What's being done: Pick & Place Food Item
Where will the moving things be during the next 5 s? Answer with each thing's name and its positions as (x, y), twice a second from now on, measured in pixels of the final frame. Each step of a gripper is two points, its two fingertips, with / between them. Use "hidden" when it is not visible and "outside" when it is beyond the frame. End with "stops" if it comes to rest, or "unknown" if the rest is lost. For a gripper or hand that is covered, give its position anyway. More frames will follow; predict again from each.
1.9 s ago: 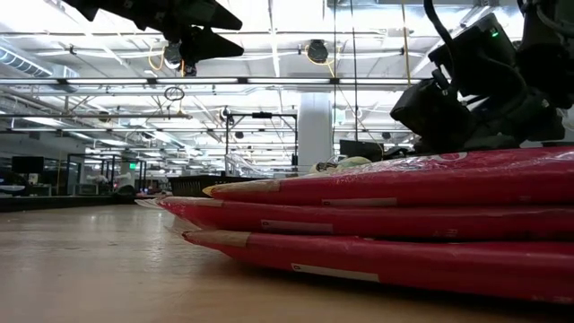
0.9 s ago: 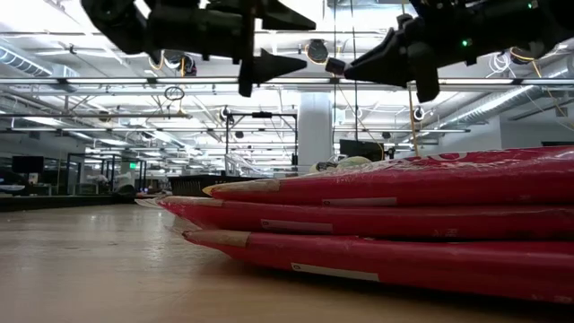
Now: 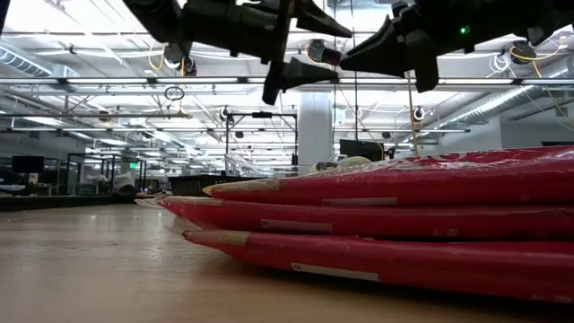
small dark brown candy: (332, 57) (335, 52) (338, 47) (341, 42) hidden hidden hidden hidden hidden hidden hidden
red snack package with yellow tip: (404, 181) (404, 181) (404, 181) (404, 181) (404, 181) (404, 181) (404, 181) (404, 181) (404, 181) (404, 181) (413, 164)
red snack package with barcode: (373, 220) (373, 220) (373, 220) (373, 220) (373, 220) (373, 220) (373, 220) (373, 220) (373, 220) (373, 220) (375, 208)
robot's left gripper: (338, 72)/(351, 34) (361, 74)/(375, 38) (365, 64)/(371, 47) (339, 37)/(342, 29) (270, 84)/(273, 81) (230, 150)/(233, 148) (224, 159)/(229, 156) (221, 164)/(229, 160) (233, 146)/(244, 137) (246, 121)/(255, 112) (250, 118)/(257, 110)
robot's right gripper: (345, 62)/(345, 59) (348, 54)/(348, 50) (352, 55)/(353, 51) (352, 34)/(357, 33) (359, 25)/(366, 27) (359, 26)/(366, 28) (359, 26)/(365, 28) (359, 26)/(365, 28) (357, 18)/(361, 25) (360, 121)/(347, 122) (417, 165)/(395, 173)

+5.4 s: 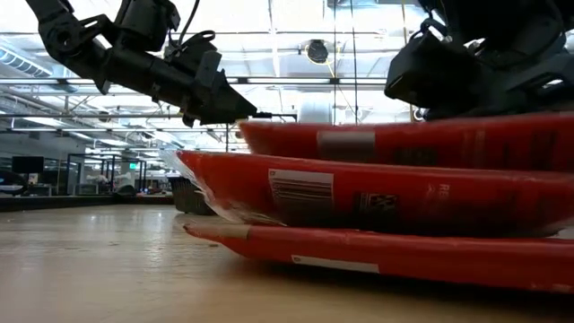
small gold-wrapped candy: hidden hidden hidden hidden (344, 123) (310, 99) (304, 83) (303, 79) (303, 81) (284, 96) (265, 110)
red snack package with yellow tip: (422, 146) (413, 177) stops
red snack package with barcode: (377, 196) (373, 213) stops
robot's left gripper: (250, 118)/(257, 110) (250, 118)/(257, 110) (250, 118)/(257, 110) (250, 118)/(257, 109) (255, 116)/(260, 99) (260, 103)/(266, 73) (294, 95)/(306, 56) (313, 99)/(325, 68) (314, 95)/(321, 79) (304, 86)/(306, 80) (249, 136)/(252, 133)
robot's right gripper: (431, 208)/(407, 209) (455, 223)/(432, 222) (456, 225)/(442, 224) (423, 189)/(417, 189) (348, 119)/(347, 117) (320, 102)/(320, 99) (313, 87)/(313, 83) (312, 85)/(313, 81) (313, 84)/(313, 81) (310, 78)/(313, 76) (310, 74)/(315, 73)

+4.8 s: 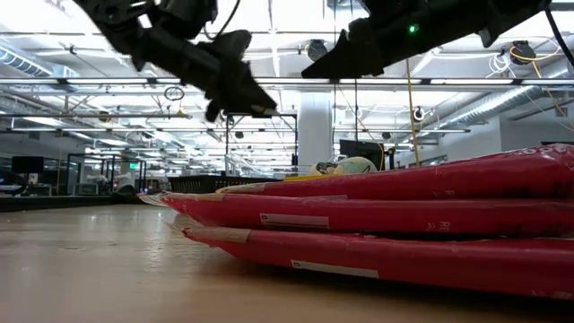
small dark gray candy: hidden hidden hidden hidden hidden hidden hidden (298, 112) (289, 97) (288, 90) (288, 88)
robot's left gripper: (272, 111)/(275, 107) (228, 164)/(232, 162) (226, 167)/(232, 164) (225, 167)/(237, 160) (230, 160)/(243, 151) (230, 160)/(243, 151) (231, 159)/(245, 148) (257, 120)/(264, 97) (276, 105)/(286, 67) (295, 108)/(306, 73) (298, 99)/(303, 84)
robot's right gripper: (309, 74)/(314, 72) (309, 76)/(315, 75) (302, 63)/(305, 69) (356, 158)/(345, 157) (380, 223)/(364, 217) (367, 216)/(361, 213) (335, 151)/(332, 149) (310, 116)/(310, 113) (302, 103)/(303, 99) (300, 94)/(301, 90) (300, 92)/(300, 89)

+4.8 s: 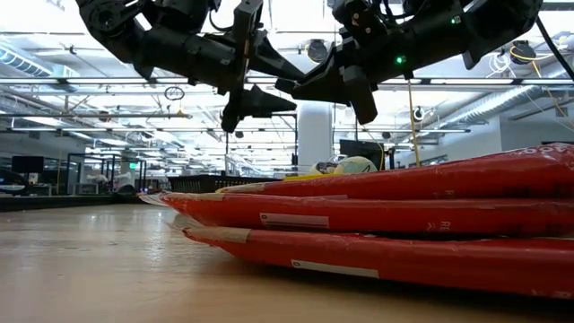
small dark gray candy: (287, 86) (287, 99) (260, 132) (233, 157) (231, 166) hidden hidden hidden hidden hidden hidden
small white-wrapped candy: hidden hidden hidden hidden hidden hidden hidden hidden hidden (306, 140) (300, 122)
robot's left gripper: (297, 104)/(304, 78) (299, 97)/(301, 91) (261, 128)/(264, 126) (231, 160)/(234, 159) (232, 163)/(235, 161) (231, 169)/(234, 167) (231, 180)/(235, 178) (231, 179)/(235, 178) (230, 180)/(237, 177) (245, 165)/(255, 154) (280, 114)/(285, 91)
robot's right gripper: (300, 92)/(301, 88) (300, 93)/(302, 90) (298, 86)/(305, 87) (295, 86)/(301, 89) (302, 111)/(301, 117) (329, 167)/(323, 168) (340, 181)/(332, 181) (347, 216)/(339, 213) (339, 207)/(335, 206) (324, 149)/(322, 147) (314, 120)/(314, 116)

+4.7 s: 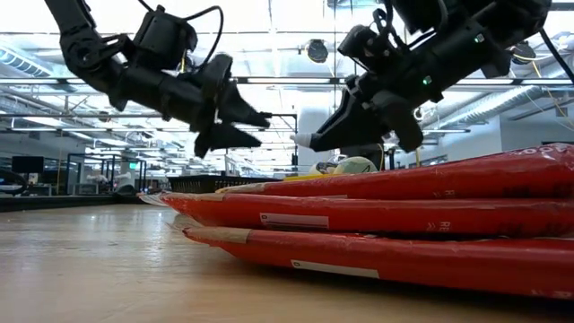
small white-wrapped candy: (306, 140) (296, 110) (289, 88) (287, 84) (288, 89) (289, 96) (276, 132) (242, 119) (219, 129) (222, 145) (232, 162)
robot's left gripper: (263, 141)/(270, 124) (285, 105)/(289, 80) (289, 95)/(294, 69) (288, 100)/(293, 75) (290, 91)/(292, 81) (290, 91)/(292, 84) (273, 136)/(275, 132) (234, 108)/(235, 105) (210, 125)/(211, 123) (218, 146)/(219, 144) (232, 162)/(234, 161)
robot's right gripper: (321, 141)/(321, 138) (306, 105)/(307, 101) (300, 90)/(301, 86) (296, 86)/(298, 82) (297, 90)/(298, 86) (298, 91)/(303, 86) (298, 90)/(305, 87) (307, 83)/(314, 82) (317, 70)/(322, 73) (320, 81)/(323, 86) (320, 80)/(324, 85)

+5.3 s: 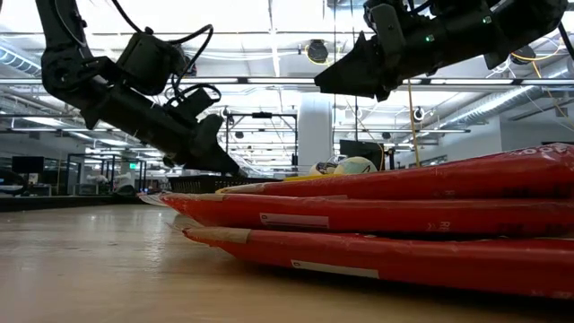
blue-wrapped snack bar: hidden hidden hidden hidden hidden hidden (321, 117) (315, 103) (309, 89) stops
robot's left gripper: (236, 170)/(239, 169) (230, 178)/(233, 178) (225, 179)/(236, 177) (232, 155)/(245, 147) (234, 131)/(246, 118) (235, 131)/(246, 118) (235, 131)/(246, 118) (243, 115)/(247, 107) (280, 78)/(280, 73) (296, 87)/(297, 82) (298, 79)/(299, 77)
robot's right gripper: (321, 80)/(324, 86) (320, 80)/(324, 86) (321, 81)/(324, 87) (329, 83)/(324, 88) (363, 202)/(346, 193) (366, 219)/(354, 212) (354, 186)/(350, 184) (323, 89)/(323, 88) (315, 88)/(316, 87) stops

